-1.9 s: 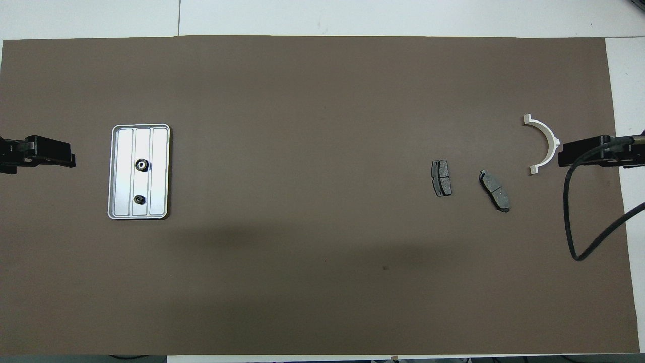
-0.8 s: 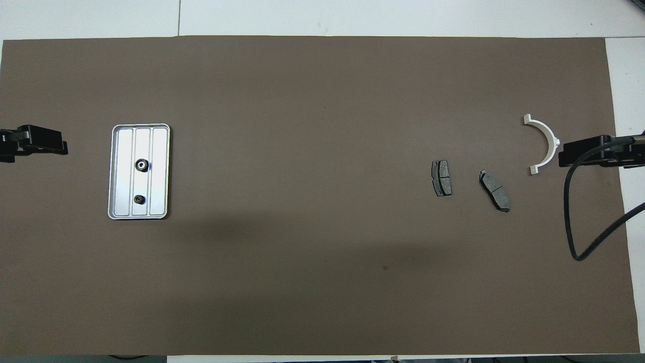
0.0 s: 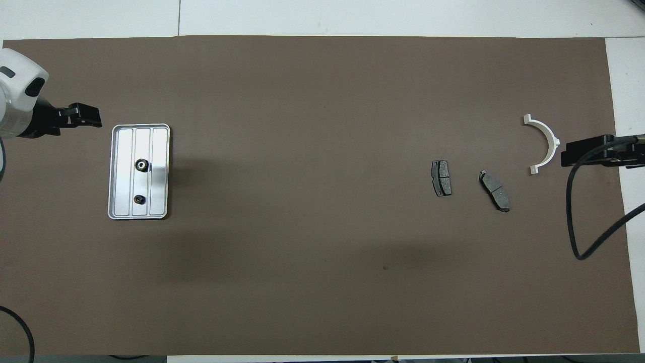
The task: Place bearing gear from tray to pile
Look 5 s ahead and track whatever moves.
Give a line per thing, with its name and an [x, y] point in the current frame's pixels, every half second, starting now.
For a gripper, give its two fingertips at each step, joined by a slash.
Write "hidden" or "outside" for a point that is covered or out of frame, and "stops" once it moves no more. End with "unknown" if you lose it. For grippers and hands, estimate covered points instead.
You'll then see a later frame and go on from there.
larger black bearing gear with silver centre: [142, 164] [142, 164] [142, 164] [142, 164] [139, 162] [129, 155] [137, 135] [185, 121] [239, 135] [271, 145] [287, 154]
robot's left gripper: [97, 121]/[59, 129] [135, 124]/[98, 132] [145, 138]/[110, 147] [153, 151]/[119, 160] [150, 156]/[126, 163] [143, 157]/[130, 161] [118, 122]/[104, 128] [212, 112]/[199, 121] [262, 129]/[250, 137] [271, 136]/[260, 144] [290, 146]/[279, 154]
robot's right gripper: [627, 161]/[566, 159] [625, 161]/[565, 160] [622, 166]/[562, 165] [615, 166]/[555, 166] [601, 170]/[541, 167] [598, 172]/[539, 169] [597, 173]/[537, 170] [554, 175]/[497, 169] [554, 175]/[497, 169] [532, 173]/[478, 166] [487, 175]/[437, 164]

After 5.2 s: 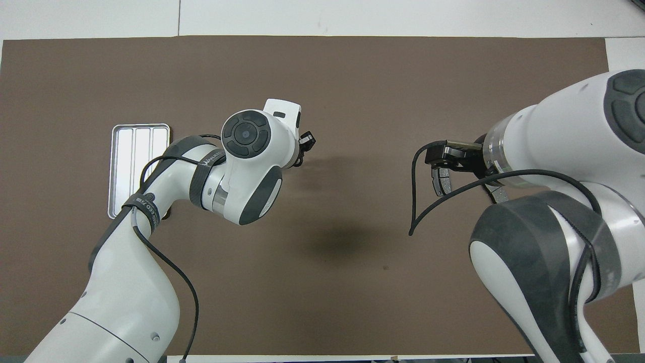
robot's left gripper: [298, 152]/[288, 159] [294, 160]/[284, 167] [295, 151]/[268, 169] [177, 109]/[137, 128] [75, 127]/[30, 140] [104, 157]/[64, 169] [137, 184]/[99, 195] [143, 191]/[106, 203] [146, 193]/[111, 204] [147, 195]/[116, 206] [147, 196]/[119, 206]
robot's right gripper: [485, 175]/[436, 163] [485, 175]/[436, 163] [485, 175]/[436, 163] [417, 186]/[373, 168] [334, 183]/[297, 165] [306, 168]/[275, 150] [305, 165]/[278, 149] [302, 173]/[275, 157] [301, 175]/[281, 163] [298, 171]/[287, 165] [349, 144]/[335, 140]

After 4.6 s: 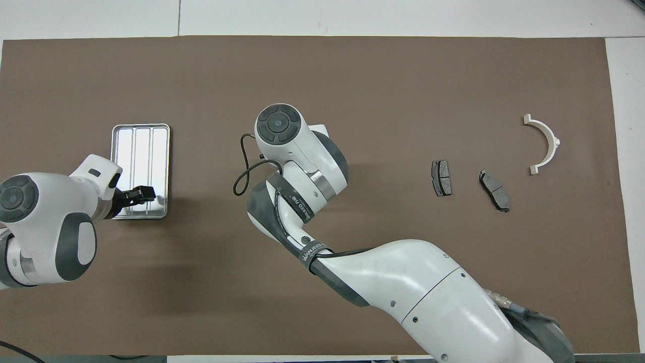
smaller black bearing gear: [139, 200] [139, 200] [139, 200] [130, 175] [184, 162] [252, 166] hidden hidden [304, 181] hidden hidden
robot's left gripper: [148, 195]/[116, 206] [147, 196]/[119, 206] [140, 199]/[131, 203] [129, 185]/[120, 188] [187, 150]/[178, 155] [280, 170]/[271, 174] [310, 176]/[302, 180] [310, 179]/[297, 185] [301, 162]/[270, 178] [182, 104]/[140, 118] [50, 109]/outside
robot's right gripper: [298, 172]/[287, 165] [369, 134]/[354, 131] [478, 100]/[463, 102] [493, 112]/[480, 115] [492, 117]/[480, 120] [500, 116]/[474, 122] [508, 116]/[467, 124] [480, 129]/[436, 132] [472, 134]/[428, 134] [370, 170]/[332, 157] [316, 178]/[284, 162]

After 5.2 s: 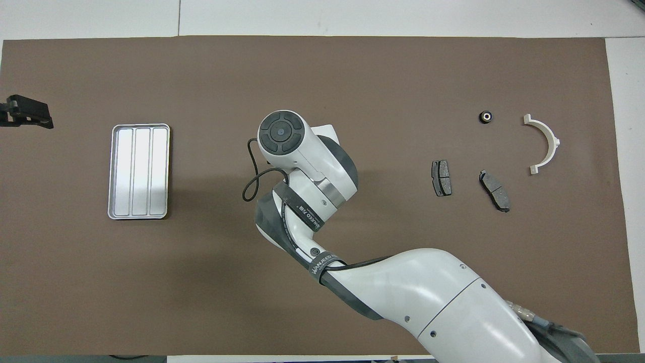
robot's left gripper: [43, 121]/outside [59, 142]/[7, 154] [39, 151]/outside [23, 158]/outside outside outside [37, 200]/outside [39, 200]/outside [47, 200]/outside [44, 202]/outside [44, 205]/outside
robot's right gripper: [318, 175]/[288, 159] [321, 173]/[291, 157] [315, 179]/[288, 164] [314, 183]/[290, 170] [306, 179]/[296, 174] [311, 179]/[303, 175] [408, 127]/[398, 127] [453, 111]/[443, 112] [457, 117]/[448, 118] [461, 117]/[448, 119] [476, 112]/[442, 116]

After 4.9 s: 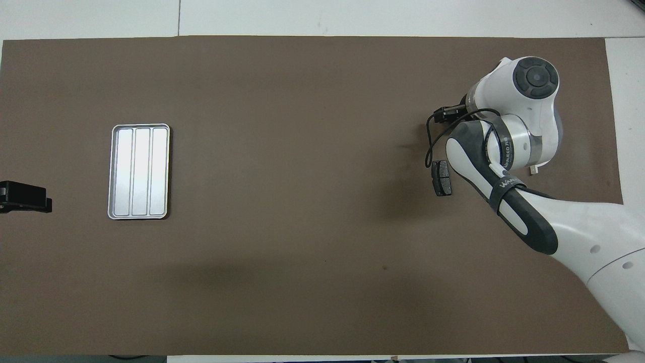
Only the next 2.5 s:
robot's left gripper: [44, 205]/outside [44, 202]/outside [49, 195]/outside stops
robot's right gripper: [475, 113]/[441, 118] [484, 108]/[448, 113] [526, 114]/[480, 118] [616, 166]/[555, 168] [633, 187]/[569, 188] [615, 177]/[554, 179]

